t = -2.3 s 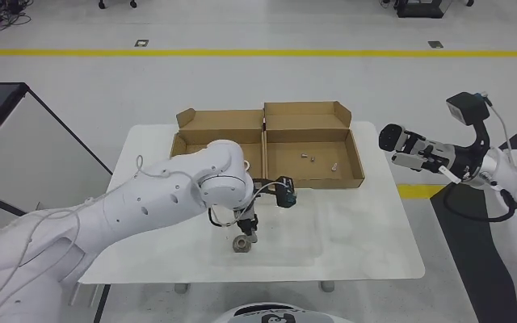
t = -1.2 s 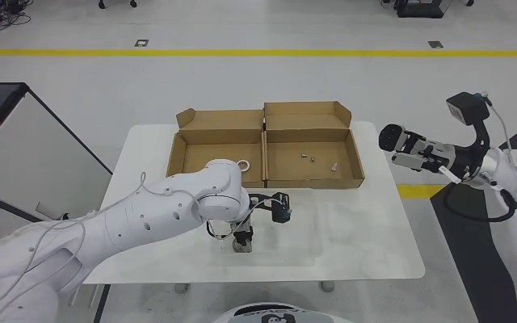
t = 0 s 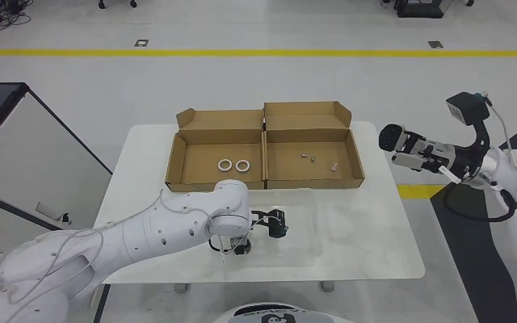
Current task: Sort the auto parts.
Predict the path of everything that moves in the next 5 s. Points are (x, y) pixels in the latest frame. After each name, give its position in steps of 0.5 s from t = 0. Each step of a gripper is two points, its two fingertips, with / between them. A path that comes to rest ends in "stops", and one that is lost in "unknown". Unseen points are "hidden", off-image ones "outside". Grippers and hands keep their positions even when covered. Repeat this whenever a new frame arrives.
round metal flange: (242, 244) (242, 244) (242, 245) (243, 246) (245, 244) (250, 241) (251, 241) (251, 240) stops
robot's left gripper: (243, 226)/(242, 258) (244, 230)/(244, 254) (246, 231)/(246, 255) (242, 234)/(243, 258) (245, 240)/(246, 245) (252, 234)/(252, 242) (249, 224)/(250, 251) (249, 226)/(250, 249) (249, 224)/(249, 249) (248, 226)/(249, 247) (248, 235)/(248, 239)

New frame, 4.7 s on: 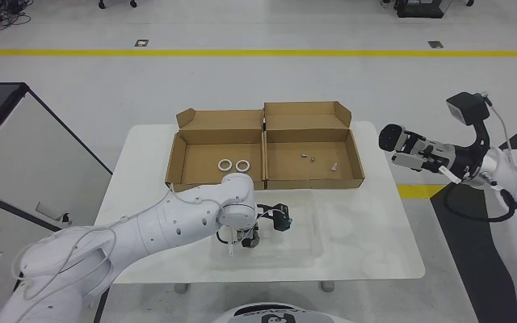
round metal flange: (251, 239) (253, 235) (257, 229) (263, 214) (261, 208) (263, 198) (248, 171) (210, 149) (167, 132) (114, 127) (58, 128)
robot's left gripper: (248, 229)/(249, 246) (250, 230)/(250, 235) (254, 224)/(254, 229) (259, 210)/(260, 215) (258, 204)/(259, 209) (261, 195)/(261, 200) (248, 171)/(247, 176) (237, 143)/(232, 151) (146, 120)/(132, 133) (151, 122)/(137, 134) (90, 123)/(70, 138)

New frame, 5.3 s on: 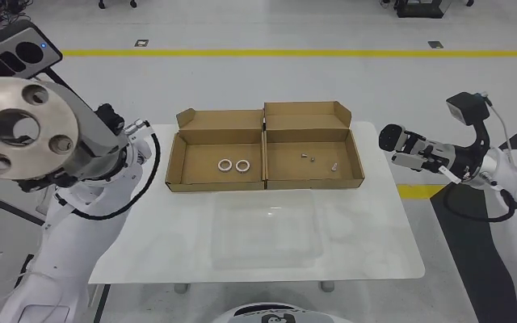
round metal flange: (24, 129) (150, 119) (138, 133) (141, 126) (143, 119) (152, 118) (199, 100) (232, 106) (238, 126) (229, 135) (221, 143)
robot's left gripper: (46, 123)/(23, 138) (186, 113)/(177, 123) (154, 129)/(140, 141) (192, 123)/(183, 133) (159, 116)/(145, 128) (149, 122)/(133, 134) (217, 112)/(212, 118) (237, 101)/(238, 105) (235, 132)/(237, 135) (221, 140)/(224, 144) (217, 142)/(219, 145)

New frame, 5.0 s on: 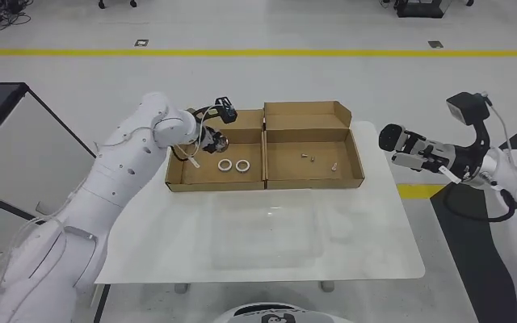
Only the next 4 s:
round metal flange: (221, 143) (212, 154) (204, 161) (204, 164) stops
robot's left gripper: (217, 142)/(219, 145) (207, 152)/(209, 155) (200, 158)/(202, 162) (200, 161)/(204, 167) (196, 141)/(218, 167) (224, 117)/(244, 150) (218, 138)/(237, 190) (217, 143)/(236, 200) (217, 143)/(236, 200)

